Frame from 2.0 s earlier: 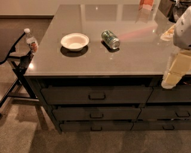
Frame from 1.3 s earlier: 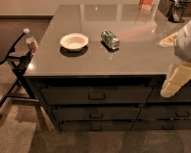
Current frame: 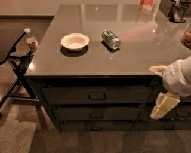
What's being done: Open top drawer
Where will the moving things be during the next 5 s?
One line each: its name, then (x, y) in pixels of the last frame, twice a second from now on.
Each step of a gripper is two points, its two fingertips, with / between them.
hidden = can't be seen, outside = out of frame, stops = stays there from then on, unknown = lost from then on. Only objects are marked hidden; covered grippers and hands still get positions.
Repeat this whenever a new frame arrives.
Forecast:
white robot gripper with yellow fingers: (150, 69)/(154, 117) (142, 83)/(147, 128) (136, 84)/(138, 128) (131, 81)/(131, 124) (130, 81)/(130, 123) (127, 81)/(127, 122) (124, 82)/(124, 120) (123, 80)/(124, 117) (122, 79)/(122, 115) (120, 79)/(120, 114) (119, 79)/(118, 112)

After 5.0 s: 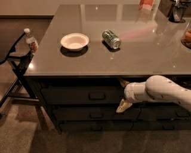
white robot gripper with yellow fingers: (119, 79)/(118, 112) (119, 79)/(117, 112) (120, 80)/(117, 110) (119, 81)/(116, 104) (118, 83)/(115, 99) (118, 84)/(115, 97) stops

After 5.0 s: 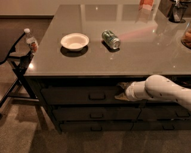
white robot gripper with yellow fingers: (118, 84)/(115, 97) (118, 84)/(116, 96) (118, 84)/(116, 96) (118, 85)/(117, 95) (118, 85)/(117, 96) (120, 87)/(117, 111) (123, 97)/(120, 135) (131, 104)/(125, 144) (128, 97)/(122, 136) stops

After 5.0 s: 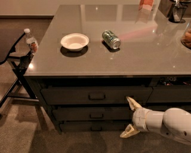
white robot gripper with yellow fingers: (127, 97)/(121, 137) (130, 99)/(131, 140) (132, 99)/(134, 141) (125, 90)/(131, 130) (120, 84)/(128, 122) (118, 81)/(126, 117) (117, 81)/(125, 116) (119, 82)/(126, 116) (121, 81)/(125, 114) (121, 82)/(125, 112) (120, 83)/(123, 110)

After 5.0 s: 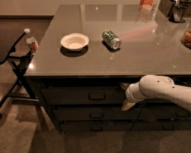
white robot gripper with yellow fingers: (120, 83)/(123, 110) (120, 84)/(120, 102) (120, 85)/(120, 98) (120, 85)/(120, 98) (120, 85)/(120, 97) stops

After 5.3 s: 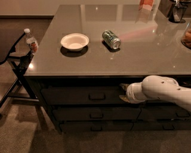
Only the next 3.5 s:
white robot gripper with yellow fingers: (121, 85)/(120, 96) (121, 85)/(120, 96) (121, 85)/(120, 96) (121, 85)/(121, 103) (122, 83)/(123, 110) (124, 82)/(127, 117) (131, 91)/(135, 130) (137, 97)/(142, 140)

